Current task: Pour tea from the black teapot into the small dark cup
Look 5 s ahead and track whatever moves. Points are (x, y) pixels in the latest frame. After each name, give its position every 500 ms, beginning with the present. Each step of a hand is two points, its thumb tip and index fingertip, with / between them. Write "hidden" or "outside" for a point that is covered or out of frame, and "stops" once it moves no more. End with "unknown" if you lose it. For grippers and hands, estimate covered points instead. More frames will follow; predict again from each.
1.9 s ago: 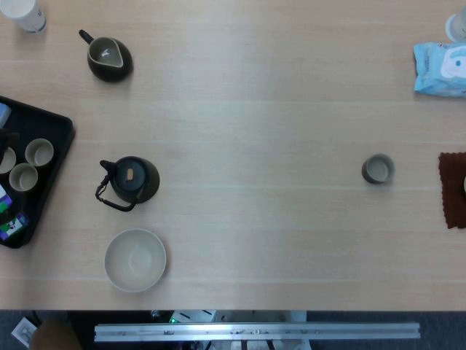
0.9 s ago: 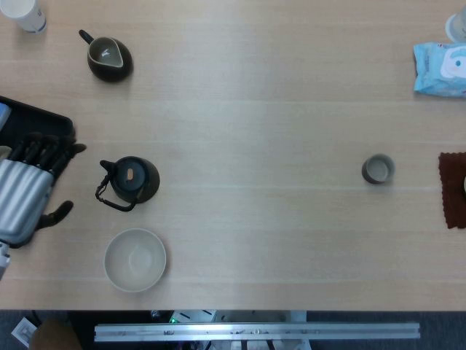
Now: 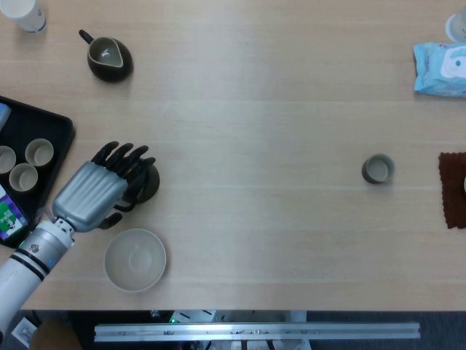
black teapot: (133, 180) (134, 178) (140, 165) (147, 156) (149, 153) (149, 153) (143, 146) (136, 142) stops
left robot hand: (121, 215)/(154, 160) (112, 208)/(145, 154) (113, 186)/(147, 134) (108, 175)/(140, 120) (126, 188)/(152, 131) (147, 185)/(178, 130) (123, 167)/(147, 110) (89, 152)/(105, 94) (73, 161)/(83, 115) (75, 160)/(83, 115) (87, 157)/(96, 114)

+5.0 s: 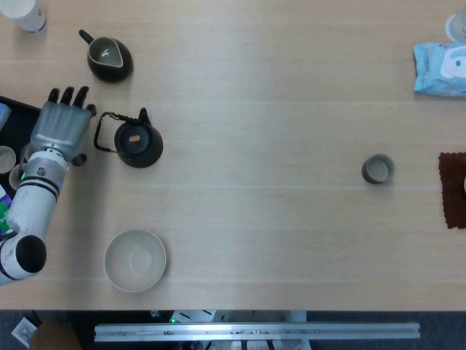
black teapot: (135, 141) (152, 154) (161, 160) (163, 161) (165, 161) (169, 160) stops
left robot hand: (85, 157)/(95, 113) (107, 166)/(122, 122) (120, 166)/(143, 115) (122, 167)/(148, 115) (127, 158)/(154, 109) (136, 161)/(162, 110) (149, 161)/(173, 109) (148, 158)/(170, 107) (150, 165)/(171, 114) (155, 168)/(166, 115) (146, 168)/(160, 111)

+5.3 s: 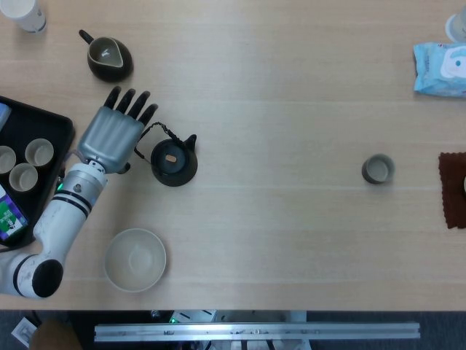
black teapot: (171, 160) (176, 158) (189, 157) (196, 157) (196, 157) (196, 157) (194, 155) (185, 149) (170, 137) stops
left robot hand: (129, 166)/(157, 106) (144, 155)/(174, 99) (162, 149)/(195, 94) (169, 165)/(205, 111) (182, 180)/(219, 125) (203, 183)/(239, 126) (208, 177)/(242, 119) (190, 169)/(221, 108) (165, 159)/(192, 98) (172, 160)/(205, 102) (169, 155)/(197, 104)

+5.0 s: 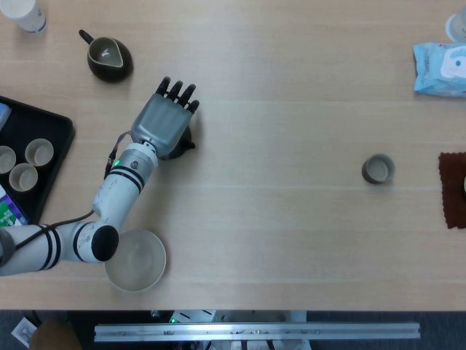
black teapot: (168, 136) (158, 136) (150, 137) (146, 137) (146, 138) (146, 138) (144, 141) (141, 146) (141, 147) (140, 150) (141, 157)
left robot hand: (169, 155)/(197, 104) (156, 155)/(182, 104) (137, 160)/(157, 108) (128, 176)/(141, 127) (132, 184)/(140, 137) (135, 188)/(140, 143) (132, 196)/(137, 151) (124, 203)/(131, 160) (128, 208)/(135, 165) (133, 204)/(140, 164) (147, 192)/(140, 160)

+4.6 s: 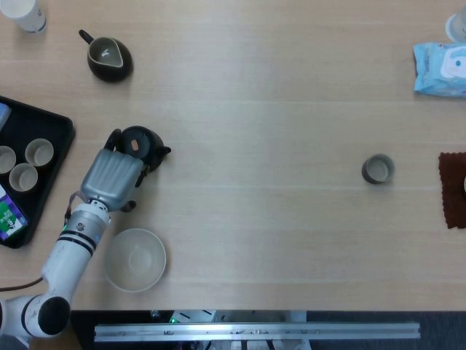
black teapot: (141, 151) (142, 158) (143, 161) (138, 155) (127, 145) (120, 138) (116, 135) (118, 136) (114, 136) (120, 143) (124, 149)
left robot hand: (134, 203)/(141, 164) (151, 189)/(140, 159) (150, 175)/(135, 151) (138, 162)/(126, 140) (128, 151)/(114, 129) (120, 146)/(105, 123) (114, 143)/(99, 121) (116, 144)/(101, 122) (115, 149)/(102, 127) (121, 158)/(108, 136) (125, 164)/(113, 142)

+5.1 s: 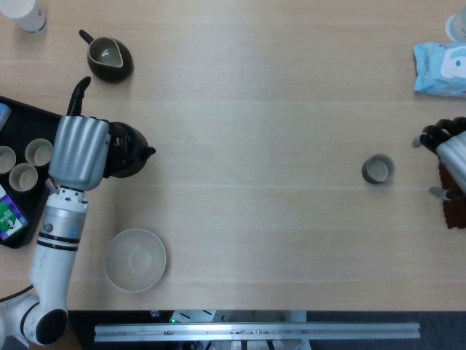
black teapot: (125, 150) (121, 152) (119, 152) (113, 152) (108, 151) (103, 152) (100, 154) (99, 154) (98, 155) (100, 156) (107, 154)
small dark cup: (378, 169) (378, 169) (378, 169) (378, 169) (350, 164) (294, 165) (242, 171) (227, 173) stops
left robot hand: (126, 165)/(114, 143) (122, 167)/(110, 145) (120, 168)/(108, 147) (114, 168)/(103, 147) (110, 168)/(98, 147) (106, 170)/(95, 148) (103, 172)/(92, 150) (102, 173)/(91, 151) (101, 174)/(90, 152) (103, 174)/(92, 152) (111, 171)/(102, 149)
right robot hand: (431, 190)/(414, 144) (412, 189)/(393, 146) (398, 188)/(379, 149) (387, 184)/(371, 151) (359, 178)/(344, 146) (304, 179)/(288, 147) (252, 182)/(232, 153) (235, 184)/(213, 157) (235, 184)/(210, 154) (235, 182)/(199, 141) (274, 139)/(239, 87)

